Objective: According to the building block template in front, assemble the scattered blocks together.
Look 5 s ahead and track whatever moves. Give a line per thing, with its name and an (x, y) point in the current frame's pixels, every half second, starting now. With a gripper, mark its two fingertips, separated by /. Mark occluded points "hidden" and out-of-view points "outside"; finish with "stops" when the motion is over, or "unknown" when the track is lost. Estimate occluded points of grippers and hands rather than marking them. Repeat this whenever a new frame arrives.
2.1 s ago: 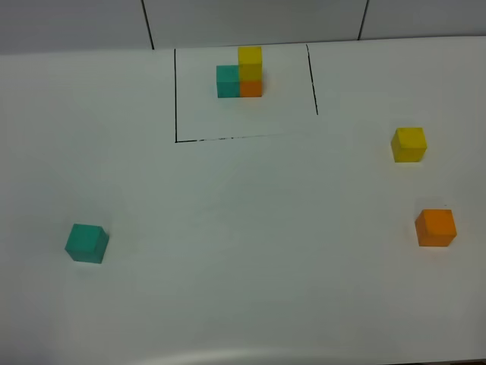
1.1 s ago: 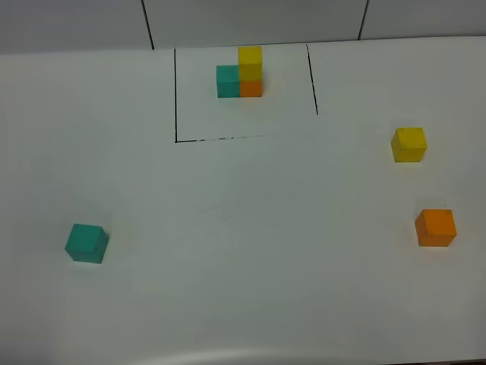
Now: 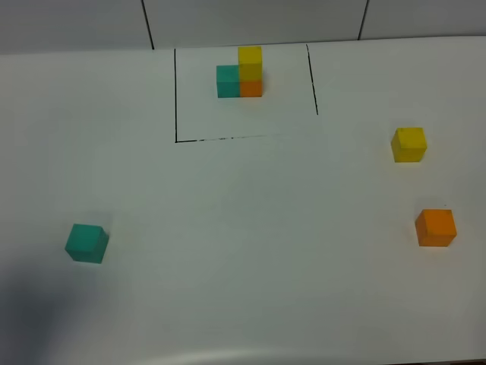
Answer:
teal cube: (87, 243) (87, 243) (87, 243) (86, 243) (86, 243) (131, 217) (176, 192) (221, 167) (225, 168) (227, 170) (229, 171)
left gripper: outside (24, 194)/(43, 168) (48, 214)/(53, 192) (73, 234)/(63, 215) (97, 254)/(73, 239) (136, 233)/(121, 212) (175, 211)/(170, 186) (213, 190)/(218, 159) (217, 192)/(222, 158) (218, 195)/(223, 157) (220, 185)/(225, 149)

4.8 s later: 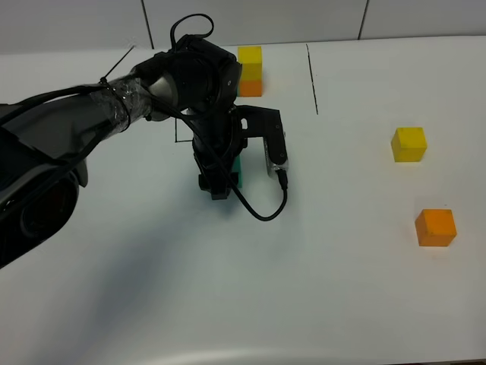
left gripper: (219, 197)/(224, 157) (220, 167)/(224, 137) (183, 122)/(190, 97) (130, 111)/(142, 88) (56, 142)/(75, 119) (15, 160)/(37, 137) outside outside outside outside outside

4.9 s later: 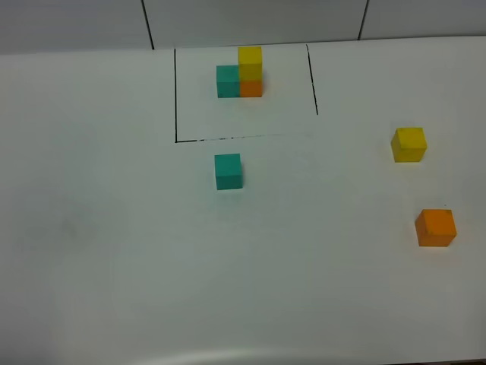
orange cube: (436, 227) (436, 227) (436, 227) (436, 227) (436, 227) (436, 227) (436, 227) (436, 227) (436, 227) (429, 222) (398, 203)
right gripper: outside outside outside outside (454, 169)/(440, 157) (434, 152)/(422, 139) (426, 165)/(418, 144) (422, 199)/(437, 182) (420, 230)/(452, 215) (418, 231)/(443, 218) (396, 218)/(409, 199)

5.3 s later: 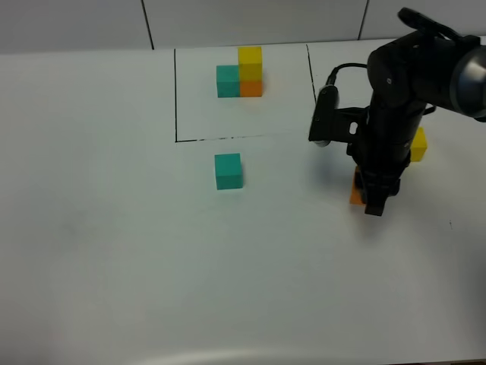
orange cube: (364, 186) (327, 174) (307, 170) (302, 175) (300, 176) (300, 176) (295, 177) (287, 178) (282, 177) (276, 175) (266, 173)
right gripper: (373, 213)/(372, 181) (340, 197)/(335, 167) (323, 192)/(316, 163) (318, 196)/(311, 167) (316, 198)/(309, 169) (316, 198)/(309, 169) (312, 199)/(305, 170) (305, 200)/(297, 170) (300, 201)/(292, 170) (294, 200)/(286, 169) (283, 197)/(276, 166)

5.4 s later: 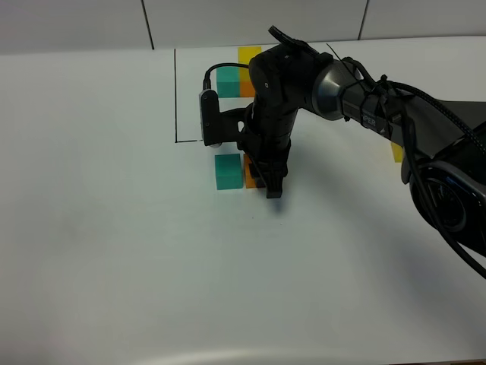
right gripper: (273, 195)/(267, 164) (272, 195)/(266, 164) (271, 195)/(265, 164) (270, 195)/(264, 163) (268, 200)/(264, 159) (293, 175)/(294, 145) (347, 158)/(340, 138) (393, 148)/(376, 134) (414, 140)/(407, 127) (395, 137)/(443, 123) (386, 148)/(437, 139)

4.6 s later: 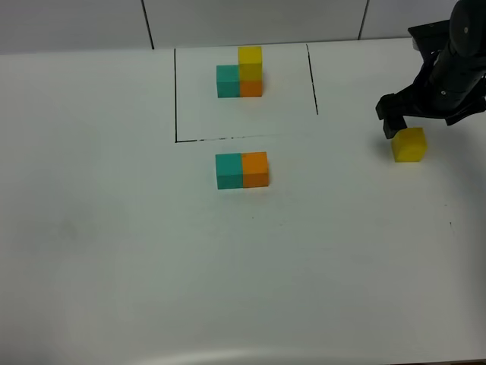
yellow cube: (409, 144) (409, 144) (405, 143) (401, 144) (361, 146) (293, 140) (247, 149) (249, 147) (253, 148) (254, 153) (254, 155)
right gripper: (391, 136)/(450, 122) (385, 151)/(433, 144) (397, 147)/(424, 140) (393, 149)/(418, 138) (358, 160)/(372, 140) (301, 167)/(299, 135) (265, 170)/(256, 141) (267, 167)/(258, 138) (270, 166)/(262, 137) (270, 170)/(262, 142) (270, 173)/(263, 144)

